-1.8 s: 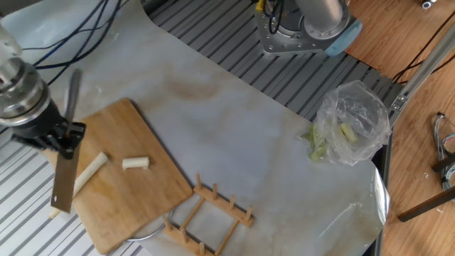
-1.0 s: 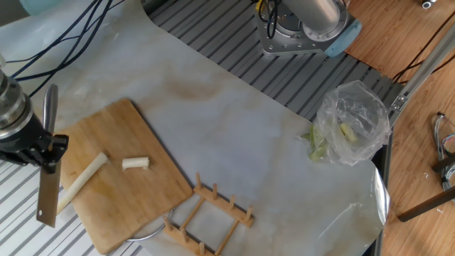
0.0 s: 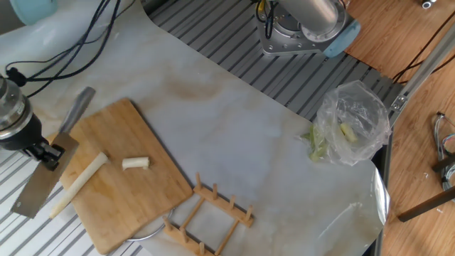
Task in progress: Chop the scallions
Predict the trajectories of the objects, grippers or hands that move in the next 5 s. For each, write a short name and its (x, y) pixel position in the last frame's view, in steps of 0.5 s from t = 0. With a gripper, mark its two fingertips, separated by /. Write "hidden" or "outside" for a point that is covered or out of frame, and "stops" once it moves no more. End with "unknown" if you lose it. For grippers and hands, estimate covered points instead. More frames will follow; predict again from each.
steel cleaver: (50, 163) (55, 159) (63, 155) (70, 153) (77, 152) (82, 152) (87, 155) (93, 159) (91, 156) (82, 157) (69, 167)
long scallion stalk: (79, 184) (79, 184) (79, 184) (79, 184) (79, 184) (78, 183) (80, 183) (87, 187) stops
gripper: (54, 167)/(53, 167) (60, 163)/(60, 163) (67, 160)/(66, 160) (74, 158)/(73, 158) (80, 158)/(79, 158) (84, 158)/(83, 158) (88, 161)/(88, 161) (95, 165)/(95, 165) (97, 164)/(97, 164) (85, 159)/(85, 159) (74, 172)/(73, 171)

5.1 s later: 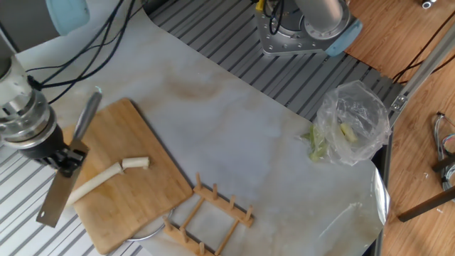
steel cleaver: (66, 170) (58, 172) (55, 171) (59, 168) (60, 166) (66, 160) (68, 154) (68, 149) (70, 154) (82, 170) (84, 178)
long scallion stalk: (88, 188) (88, 188) (88, 188) (88, 187) (87, 186) (94, 182) stops
gripper: (71, 173)/(70, 173) (62, 176)/(62, 176) (58, 176)/(57, 176) (62, 174)/(62, 174) (67, 171)/(66, 171) (70, 166)/(69, 166) (72, 159)/(71, 160) (70, 154)/(69, 155) (74, 162)/(73, 162) (88, 174)/(88, 173) (89, 178)/(88, 178)

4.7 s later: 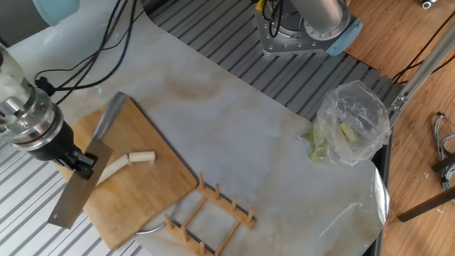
steel cleaver: (84, 173) (85, 182) (85, 191) (90, 192) (94, 193) (92, 192) (85, 186) (82, 182) (82, 178) (82, 174) (80, 169)
gripper: (89, 175)/(89, 174) (88, 180)/(88, 180) (87, 194)/(87, 194) (92, 197)/(92, 197) (103, 200)/(103, 199) (95, 198)/(95, 198) (86, 190)/(86, 190) (83, 185)/(82, 185) (84, 182)/(84, 182) (82, 178)/(82, 177) (80, 173)/(80, 172)

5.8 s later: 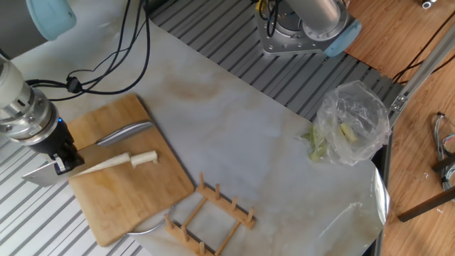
steel cleaver: (81, 159) (82, 153) (79, 154) (73, 165) (78, 166) (84, 157) (87, 146) (89, 140) (81, 143) (68, 151) (73, 151)
gripper: (81, 162)/(81, 162) (82, 156)/(82, 155) (79, 155)/(79, 155) (71, 172)/(71, 171) (76, 172)/(76, 171) (84, 161)/(84, 160) (88, 151)/(87, 150) (89, 144)/(89, 143) (78, 148)/(78, 148) (66, 157)/(65, 157) (70, 162)/(70, 162)

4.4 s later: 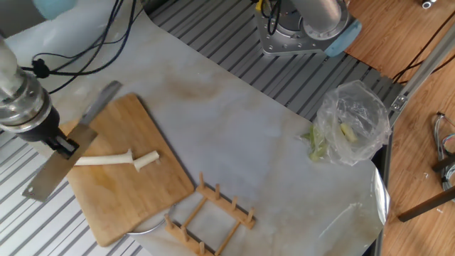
steel cleaver: (67, 151) (72, 151) (77, 151) (82, 149) (90, 144) (98, 139) (100, 135) (97, 139) (95, 143) (96, 146) (98, 148)
gripper: (70, 154)/(69, 153) (68, 162)/(68, 162) (78, 156)/(77, 156) (86, 152)/(85, 152) (95, 144)/(95, 144) (103, 142)/(102, 142) (105, 137)/(104, 137) (101, 142)/(100, 142) (99, 147)/(99, 147) (99, 152)/(99, 152) (102, 153)/(101, 153)

